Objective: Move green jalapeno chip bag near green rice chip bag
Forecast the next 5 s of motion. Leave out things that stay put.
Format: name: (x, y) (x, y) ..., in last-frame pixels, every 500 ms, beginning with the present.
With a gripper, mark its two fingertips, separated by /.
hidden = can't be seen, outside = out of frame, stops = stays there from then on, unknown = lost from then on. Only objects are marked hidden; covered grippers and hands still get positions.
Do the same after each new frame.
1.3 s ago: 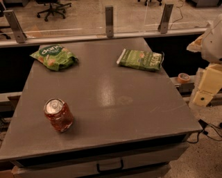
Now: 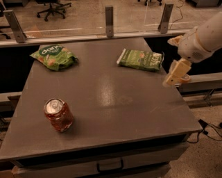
green jalapeno chip bag: (140, 60) (140, 60) (140, 60) (142, 58) (145, 52) (149, 46) (144, 46) (135, 48) (119, 50) (109, 54) (99, 58)
robot gripper with yellow fingers: (166, 84)/(169, 41) (148, 76)/(156, 40) (138, 72)/(148, 44) (135, 66)/(146, 47) (140, 56)/(147, 43) (144, 46)/(148, 39) (140, 44)/(142, 39) (132, 47)/(134, 41) (116, 49)/(118, 43) (105, 54)/(107, 45) (94, 58)/(96, 47)

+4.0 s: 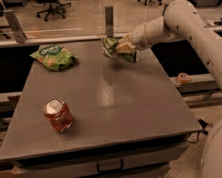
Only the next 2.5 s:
green jalapeno chip bag: (119, 50) (109, 54) (99, 58) (92, 60) stops
robot gripper with yellow fingers: (116, 49)/(118, 43) (105, 54)/(107, 45) (94, 58)/(96, 47) (91, 58)/(94, 43) (104, 51)/(112, 25) (118, 43)/(130, 7)

